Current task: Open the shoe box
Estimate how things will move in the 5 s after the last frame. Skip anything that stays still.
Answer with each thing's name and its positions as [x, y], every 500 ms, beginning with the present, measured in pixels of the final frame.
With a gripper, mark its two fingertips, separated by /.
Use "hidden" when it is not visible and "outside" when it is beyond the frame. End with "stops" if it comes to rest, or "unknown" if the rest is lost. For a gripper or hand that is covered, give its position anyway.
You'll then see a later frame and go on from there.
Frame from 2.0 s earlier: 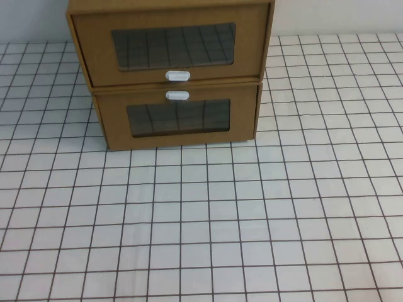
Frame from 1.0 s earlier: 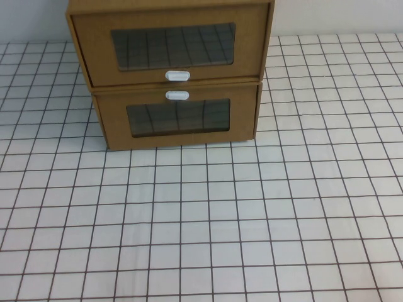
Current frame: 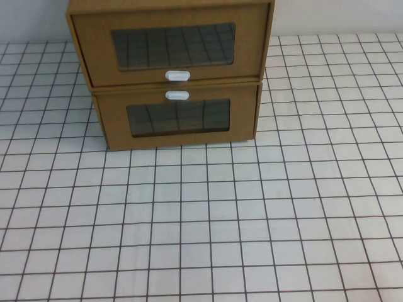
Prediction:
right gripper: outside outside outside outside outside outside outside outside [286, 166]/[282, 140] [187, 128]/[200, 106] [178, 99]/[192, 87]

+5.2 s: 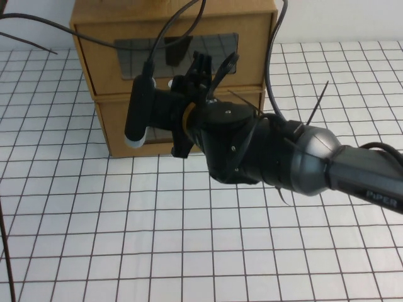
right gripper: [174, 87]/[188, 79] [177, 81]/[190, 74] [178, 84]/[191, 77] [179, 83]/[191, 78] [177, 84]/[189, 79] [176, 84]/[188, 80] [176, 83]/[187, 80] [176, 82]/[186, 79] [177, 83]/[186, 80] [178, 85]/[186, 82] [181, 96]/[189, 93]

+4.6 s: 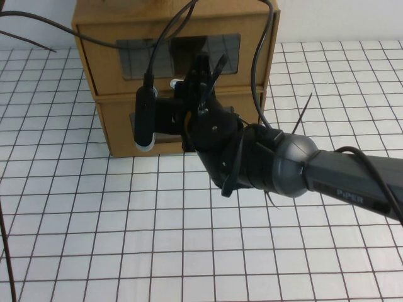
brown cardboard shoe box drawer with window: [178, 55] [179, 60] [190, 75] [201, 89] [206, 93] [211, 96] [214, 98] stops
two-tier brown cardboard shoe box: [178, 73] [179, 72] [186, 75] [195, 82] [199, 84] [202, 85] stops
right gripper: [178, 85]/[186, 82] [182, 98]/[190, 96] [196, 125]/[204, 121] [210, 143]/[219, 140] [214, 146]/[223, 142] [218, 149]/[227, 145] [220, 150]/[229, 146] [223, 151]/[231, 147] [223, 154]/[232, 150] [223, 157]/[232, 153] [223, 157]/[232, 153]

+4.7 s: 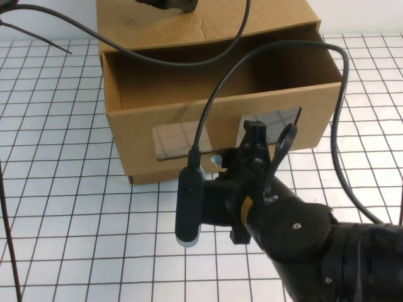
brown cardboard shoe box drawer with window: [217, 99] [216, 97] [216, 96] [220, 104] [223, 111] stops
left gripper: [196, 4]/[192, 10] [196, 3]/[192, 9] [195, 2]/[192, 9] [195, 2]/[191, 8] [195, 2]/[191, 8] outside outside outside outside [20, 250]/[30, 253] [25, 256]/[34, 260]
right gripper: [223, 158]/[232, 154] [224, 156]/[233, 153] [225, 154]/[234, 151] [232, 174]/[242, 172] [255, 175]/[272, 176] [285, 175]/[295, 165] [343, 109]/[349, 96] outside outside outside outside

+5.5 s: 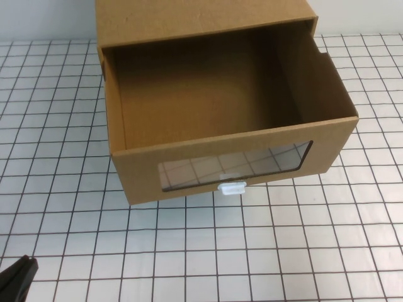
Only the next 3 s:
left gripper: [25, 257]/[34, 260] [25, 257]/[34, 260] [25, 257]/[34, 260] [25, 257]/[34, 260] [19, 254]/[29, 258] [11, 263]/[20, 267] [2, 276]/[11, 278]

